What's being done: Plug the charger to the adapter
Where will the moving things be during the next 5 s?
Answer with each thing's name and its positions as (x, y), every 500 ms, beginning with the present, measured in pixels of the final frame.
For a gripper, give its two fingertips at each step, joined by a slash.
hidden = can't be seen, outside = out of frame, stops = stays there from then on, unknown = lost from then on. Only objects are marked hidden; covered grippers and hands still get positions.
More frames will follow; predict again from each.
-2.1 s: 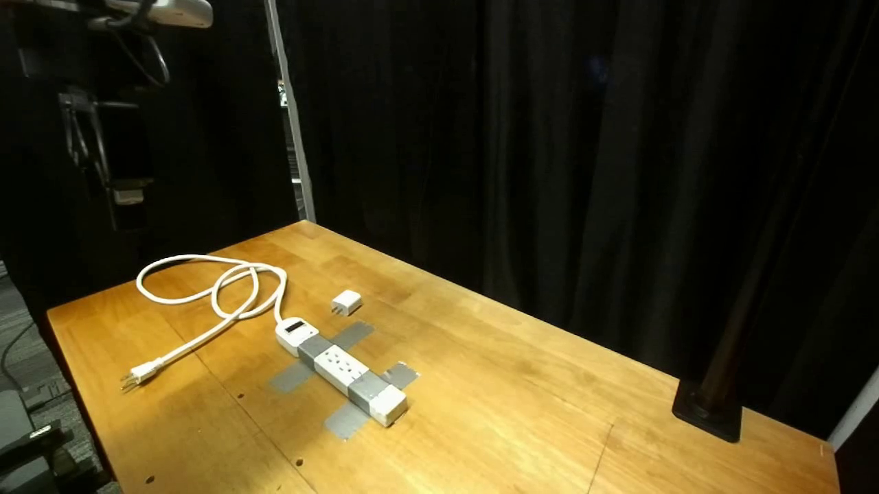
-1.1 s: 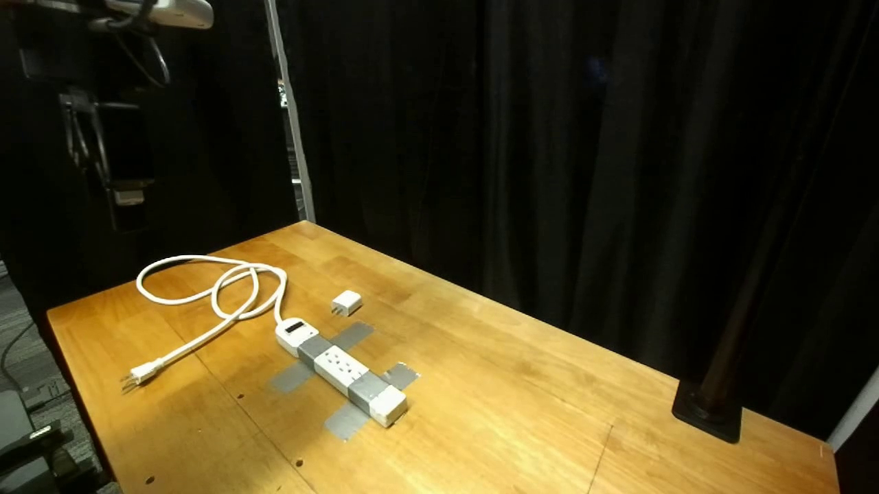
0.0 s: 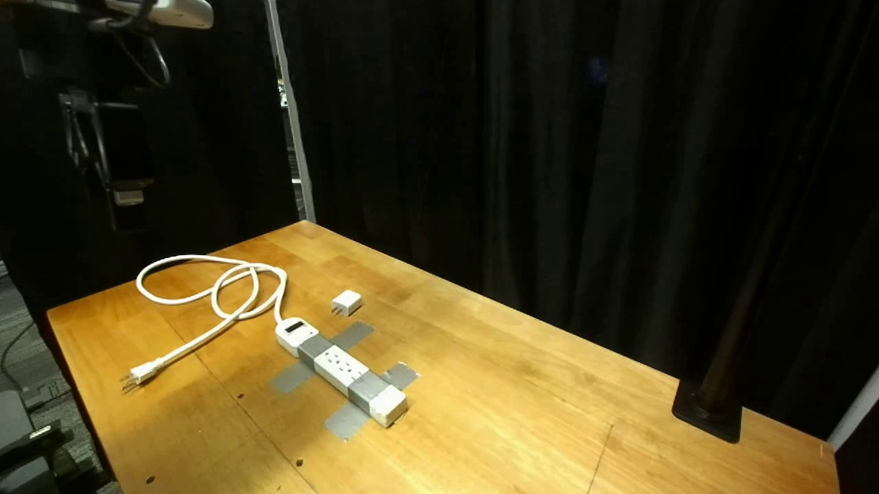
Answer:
gripper: (134, 229)/(108, 209) (201, 247)/(183, 222) (224, 284)/(201, 262) (222, 310)/(189, 298) (236, 307)/(204, 297) (288, 257)/(255, 256) (319, 289)/(295, 287) (323, 299)/(315, 294) (332, 291)/(332, 291) (322, 295)/(322, 295) (326, 296)/(326, 296)

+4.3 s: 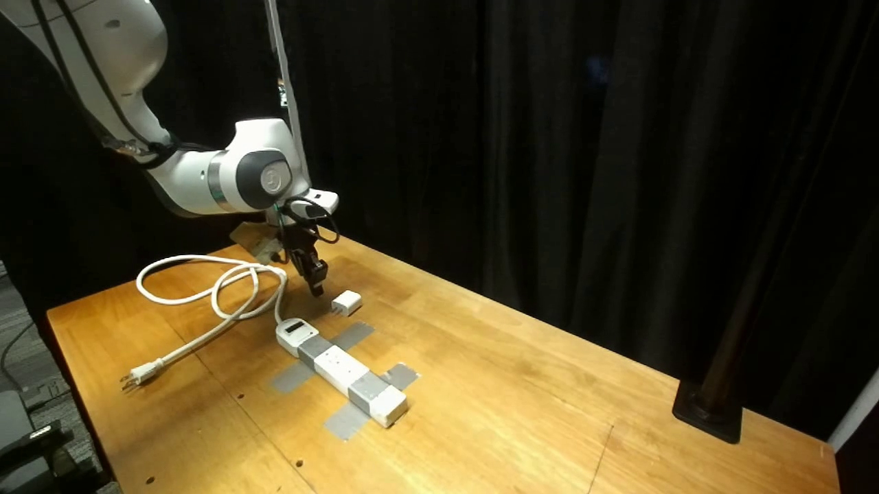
white charger: (346, 302) (346, 302) (347, 302) (351, 303) (360, 301) stops
gripper: (318, 295)/(318, 295) (329, 294)/(329, 294) (327, 302)/(327, 302) (333, 312)/(333, 312) (350, 310)/(349, 310) (362, 305)/(361, 305) (393, 232)/(387, 236) (374, 175)/(365, 194) (324, 222)/(333, 237) (322, 241)/(331, 252) (312, 276)/(323, 280)

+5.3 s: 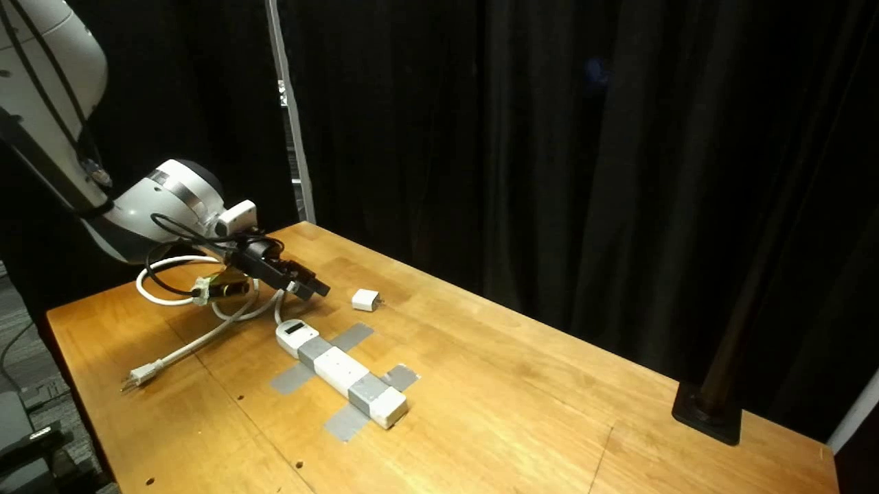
gripper: (312, 293)/(327, 290) (314, 309)/(336, 297) (311, 315)/(335, 298) (324, 304)/(343, 285) (340, 296)/(357, 276) (348, 294)/(363, 276) (353, 294)/(369, 278) (358, 298)/(374, 283) (364, 301)/(373, 292) stops

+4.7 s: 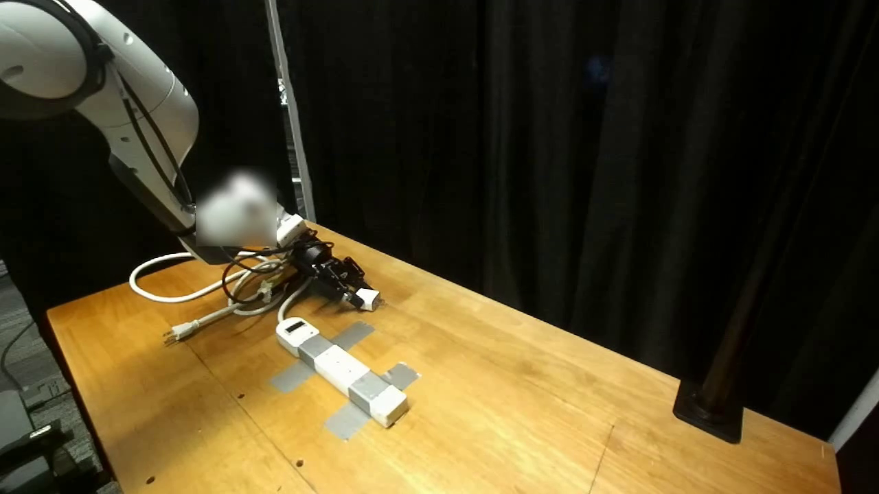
white charger: (367, 299) (386, 300) (400, 300) (379, 295) (358, 294) (333, 307) (320, 313) (309, 320) (314, 322) (331, 326) (327, 340)
gripper: (363, 304)/(372, 296) (369, 304)/(377, 297) (405, 303)/(407, 299) (395, 297)/(395, 293) (359, 297)/(361, 290) (334, 307)/(340, 298) (313, 319)/(320, 309) (304, 324)/(314, 313) (301, 331)/(316, 319) (323, 331)/(341, 318) (315, 350)/(335, 338)

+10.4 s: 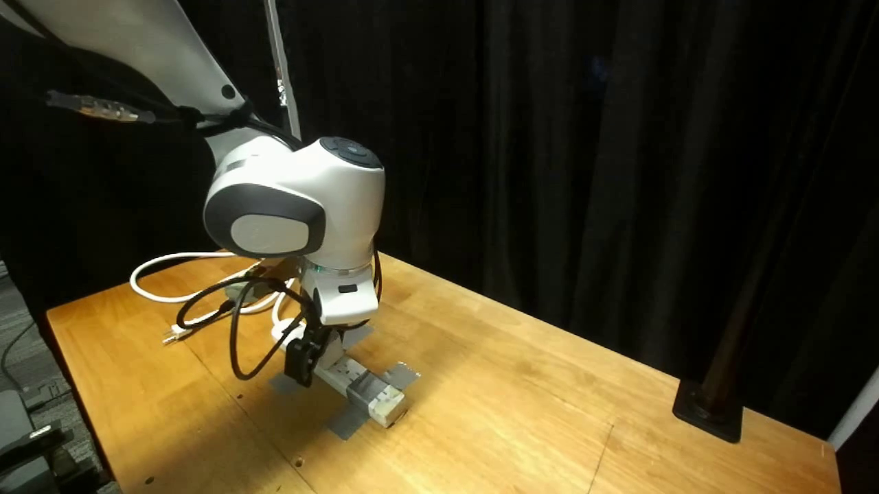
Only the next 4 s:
gripper: (304, 386)/(331, 352) (305, 392)/(330, 352) (311, 363)/(331, 326) (354, 334)/(362, 314) (360, 335)/(361, 333) (336, 306)/(338, 304) (320, 311)/(323, 308) (299, 335)/(302, 331) (304, 328)/(306, 325)

